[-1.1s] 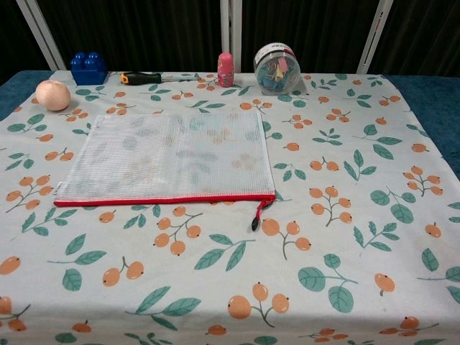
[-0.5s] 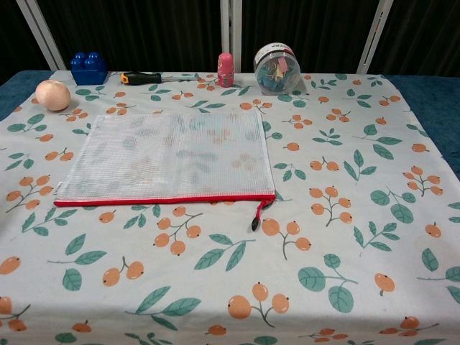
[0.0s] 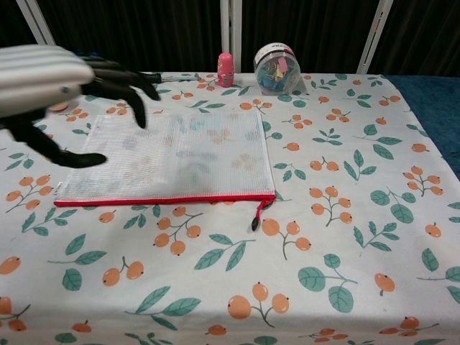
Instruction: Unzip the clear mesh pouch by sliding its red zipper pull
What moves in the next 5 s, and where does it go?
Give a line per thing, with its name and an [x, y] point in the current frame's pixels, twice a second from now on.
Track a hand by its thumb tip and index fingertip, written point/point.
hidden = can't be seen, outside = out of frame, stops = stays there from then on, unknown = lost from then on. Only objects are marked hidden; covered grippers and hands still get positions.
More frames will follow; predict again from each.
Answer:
clear mesh pouch with red zipper: [170, 158] [170, 158] [170, 158] [170, 158] [170, 158] [167, 149] [131, 135] [126, 139] [128, 136] [139, 118] [165, 95]
left robot hand: [105, 159]/[142, 127] [215, 199]/[234, 186] [249, 210]/[260, 205] [255, 215]/[264, 207] [256, 206]/[259, 201] [229, 152]/[228, 145] [124, 80]/[127, 75] [117, 76]/[116, 70] [114, 78]/[112, 72] [112, 100]/[107, 94] [115, 147]/[111, 141]
right robot hand: outside outside outside outside outside outside [380, 42]/[392, 0] [212, 79]/[167, 53] [159, 108]/[135, 98] [147, 71]/[139, 63] [176, 32]/[171, 25]

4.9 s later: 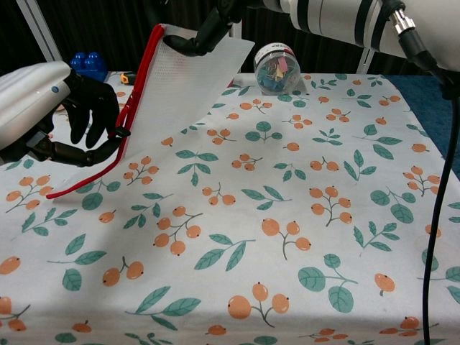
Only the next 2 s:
clear mesh pouch with red zipper: [157, 101] [195, 75] [241, 88] [201, 155] [230, 178]
left robot hand: [119, 141]/[115, 134] [99, 172]/[95, 165] [57, 170]/[53, 165] [35, 183]/[54, 119] outside
right robot hand: [164, 40]/[158, 32] [225, 1]/[221, 0] [300, 1]/[295, 0] [283, 80]/[273, 76] [379, 178]/[326, 116]

